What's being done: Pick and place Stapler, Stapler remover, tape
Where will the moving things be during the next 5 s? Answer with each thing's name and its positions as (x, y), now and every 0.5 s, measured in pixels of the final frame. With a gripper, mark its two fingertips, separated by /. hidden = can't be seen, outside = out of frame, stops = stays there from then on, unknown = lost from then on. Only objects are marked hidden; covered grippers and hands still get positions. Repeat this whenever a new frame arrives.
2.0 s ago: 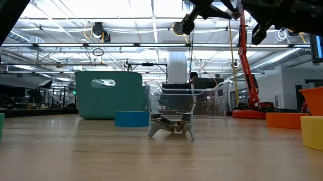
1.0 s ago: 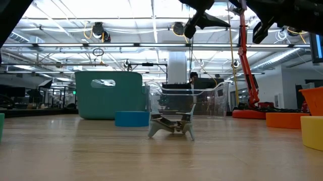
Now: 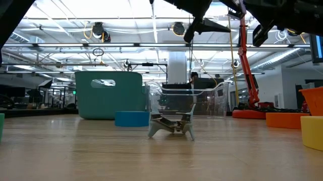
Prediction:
small pink stapler: (238, 11) (237, 13) (235, 16) (233, 20) (238, 18) (269, 14) (312, 22) hidden hidden hidden hidden
robot's left gripper: (231, 28)/(244, 10) (233, 27)/(245, 9) (225, 38)/(237, 23) (222, 38)/(234, 22) (210, 31)/(222, 14) (189, 42)/(201, 28) (184, 30)/(195, 18) (162, 16)/(171, 0) (128, 13)/outside (97, 11)/outside (87, 18)/outside
robot's right gripper: (240, 5)/(240, 5) (240, 5)/(240, 5) (237, 12)/(237, 12) (236, 14)/(236, 14) (237, 13)/(237, 13) (265, 4)/(265, 4) (318, 1)/(318, 2) outside outside outside outside

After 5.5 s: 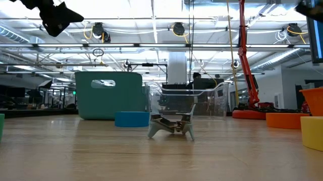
robot's left gripper: (83, 19)/outside (85, 7)/outside (75, 6)/outside outside (57, 15)/outside (56, 16)/outside (60, 17)/outside (66, 21)/outside stops
robot's right gripper: outside outside outside outside (183, 21)/(177, 28) (163, 36)/(157, 40) (201, 43)/(184, 48) (194, 83)/(171, 81) (200, 92)/(178, 89) (190, 97)/(177, 95) (178, 100)/(177, 100)

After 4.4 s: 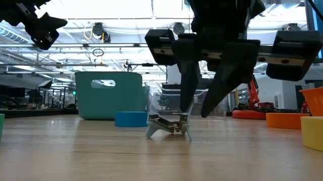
grey staple remover: (169, 124) (168, 123) (163, 92) (225, 65) (310, 57) hidden hidden hidden hidden hidden hidden
robot's right gripper: (191, 98)/(176, 95) (178, 99)/(177, 99) (165, 88)/(165, 88) (202, 35)/(202, 35) outside outside outside outside outside outside outside

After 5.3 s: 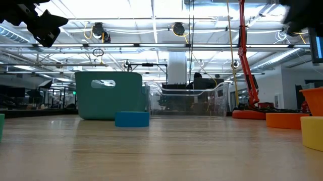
orange tape roll: (288, 121) (288, 121) (288, 121) (289, 121) (291, 121) (293, 121) (266, 89) (225, 45) (198, 25) (193, 57) (193, 75)
robot's left gripper: (66, 20)/outside (66, 20)/outside (66, 20)/outside (66, 20)/outside (66, 20)/outside (67, 21)/outside (67, 20)/outside (67, 20)/outside (67, 20)/outside (70, 23)/(56, 2) (70, 24)/(56, 3)
robot's right gripper: (284, 24)/(288, 32) (242, 21)/(243, 26) (275, 71)/(275, 76) (284, 102)/(287, 104) (283, 106)/(286, 109) (288, 124)/(291, 126) (283, 119)/(284, 120) (204, 30)/(205, 33) (200, 31)/(201, 32) (193, 58)/(194, 58) (195, 84)/(197, 84)

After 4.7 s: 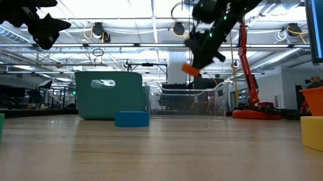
orange tape roll: (190, 70) (196, 79) (201, 87) (205, 95) (204, 101) (204, 106) (205, 109) (206, 113) stops
robot's left gripper: (69, 24)/(56, 3) (71, 25)/(58, 4) (74, 27)/(63, 7) stops
robot's right gripper: (191, 71)/(192, 71) (201, 89)/(202, 89) (200, 94)/(201, 94) (204, 96)/(205, 96) (204, 102)/(204, 102) (204, 107)/(204, 107) (204, 108)/(206, 108) (203, 106)/(205, 105) (194, 56)/(196, 59) outside outside

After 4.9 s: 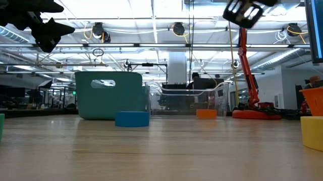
yellow tape roll: (319, 133) (319, 133) (319, 133) (317, 132) (292, 106) (217, 19) hidden (184, 54) (186, 78) (188, 89) (192, 90)
robot's left gripper: (73, 29)/(62, 9) (73, 29)/(62, 10) (73, 30)/(62, 11) (73, 32)/(62, 13) (73, 32)/(62, 13) (73, 32)/(62, 13) (73, 32)/(62, 13) (73, 32)/(63, 13) (75, 29)/(65, 9) (78, 32)/(72, 14) (80, 34)/(76, 17)
robot's right gripper: outside outside/(313, 51) (322, 47)/(284, 77) outside/(286, 127) (288, 129)/(283, 130) (185, 3)/(184, 7) (168, 2)/(169, 4) (185, 56)/(186, 55) (183, 79)/(183, 79) (185, 90)/(185, 90) (189, 92)/(188, 92)

